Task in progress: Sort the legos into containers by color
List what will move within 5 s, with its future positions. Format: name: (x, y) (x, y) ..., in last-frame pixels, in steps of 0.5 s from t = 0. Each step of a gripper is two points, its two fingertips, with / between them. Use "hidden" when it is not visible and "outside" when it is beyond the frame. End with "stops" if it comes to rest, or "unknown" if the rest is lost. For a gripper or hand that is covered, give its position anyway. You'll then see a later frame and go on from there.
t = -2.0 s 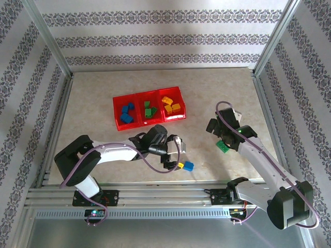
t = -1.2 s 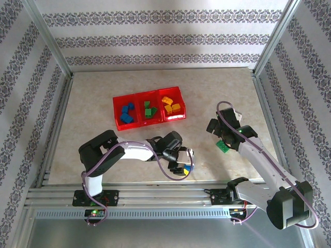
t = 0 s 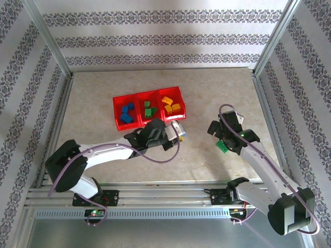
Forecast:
blue lego brick: (182, 135) hidden (132, 103) hidden hidden hidden hidden hidden hidden hidden hidden
green lego brick: (222, 146) (222, 146) (222, 146) (222, 146) (222, 146) (222, 146) (222, 146) (217, 145) (211, 143) (210, 143) (207, 141)
robot's left gripper: (179, 131)/(181, 137) (139, 107)/(144, 109) (127, 106)/(133, 107) (126, 108)/(132, 108) (124, 108)/(132, 108) (119, 103)/(133, 102) (115, 105)/(133, 104) (114, 104)/(132, 103) stops
robot's right gripper: (215, 128)/(232, 137) (220, 131)/(237, 141) (220, 137)/(237, 147) (218, 137)/(233, 148) (216, 137)/(231, 148) (215, 138)/(230, 148) (214, 138)/(229, 148) (208, 139)/(223, 147) (201, 138)/(214, 144) (205, 140)/(216, 144) (206, 140)/(210, 141)

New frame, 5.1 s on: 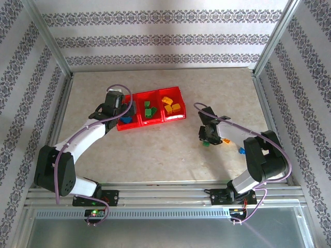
green lego brick: (207, 141) (182, 119) hidden (154, 107) (154, 110) (155, 112) stops
robot's left gripper: (112, 106)/(131, 105) (110, 106)/(129, 105) (109, 107)/(128, 105) (109, 107)/(128, 105) (109, 107)/(128, 106) (108, 106)/(127, 104) (107, 105)/(126, 103) (106, 104)/(126, 104) (105, 102)/(124, 102) (107, 103)/(126, 103) (108, 103)/(126, 103)
robot's right gripper: (204, 139)/(208, 140) (181, 117)/(185, 117) (154, 104)/(158, 104) (149, 102)/(156, 100) (150, 102)/(160, 99) (183, 112)/(195, 112) (228, 139)/(239, 145) (237, 145)/(247, 155) (241, 148)/(249, 160) (241, 145)/(248, 156) (240, 147)/(243, 152)

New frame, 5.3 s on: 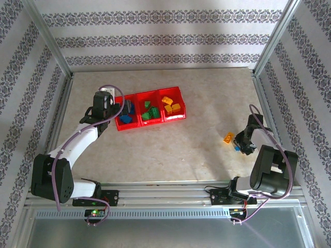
blue lego brick: (239, 147) hidden hidden hidden hidden hidden (133, 118) stops
robot's left gripper: (108, 103)/(126, 102) (104, 107)/(122, 104) (101, 109)/(119, 104) (96, 114)/(113, 107) (92, 118)/(109, 109) (91, 118)/(108, 109) (91, 118)/(108, 109) (90, 118)/(107, 109) (92, 118)/(109, 110) (95, 118)/(111, 110) (96, 119)/(112, 111)
robot's right gripper: (237, 145)/(240, 148) (223, 123)/(226, 125) (185, 104)/(189, 105) (151, 101)/(154, 100) (136, 104)/(139, 103) (130, 111)/(135, 109) (127, 110)/(135, 107) (146, 107)/(157, 104) (203, 126)/(214, 129) (223, 136)/(237, 143) (222, 136)/(234, 142)

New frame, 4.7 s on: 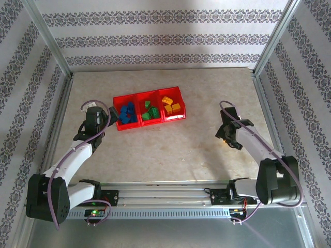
orange lego brick: (229, 138) (228, 138) (222, 133) (212, 125) (193, 110) (177, 103) (174, 101) stops
robot's left gripper: (95, 118)/(112, 110) (96, 119)/(112, 111) (96, 118)/(112, 110) (96, 118)/(112, 110) (96, 118)/(112, 110) (96, 118)/(112, 110) (96, 118)/(112, 110) (96, 119)/(113, 111) (88, 117)/(106, 109) (79, 117)/(97, 110) (86, 120)/(103, 116)
robot's right gripper: (223, 136)/(237, 143) (222, 135)/(232, 140) (221, 135)/(226, 137) (211, 126)/(215, 128) (186, 104)/(191, 105) (171, 98)/(176, 98) (170, 97)/(176, 97) (171, 94)/(179, 94) (182, 97)/(194, 97) (216, 110)/(235, 116) (227, 114)/(247, 120)

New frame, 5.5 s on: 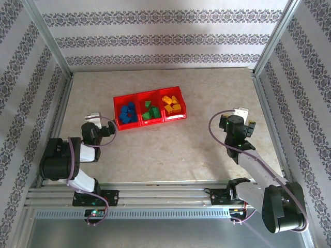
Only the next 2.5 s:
robot's left gripper: (95, 121)/(112, 120) (97, 115)/(114, 114) stops
robot's right gripper: (228, 116)/(248, 121) (227, 114)/(246, 119) (220, 115)/(238, 117) (216, 114)/(234, 115) (214, 112)/(232, 112) (215, 112)/(233, 112)

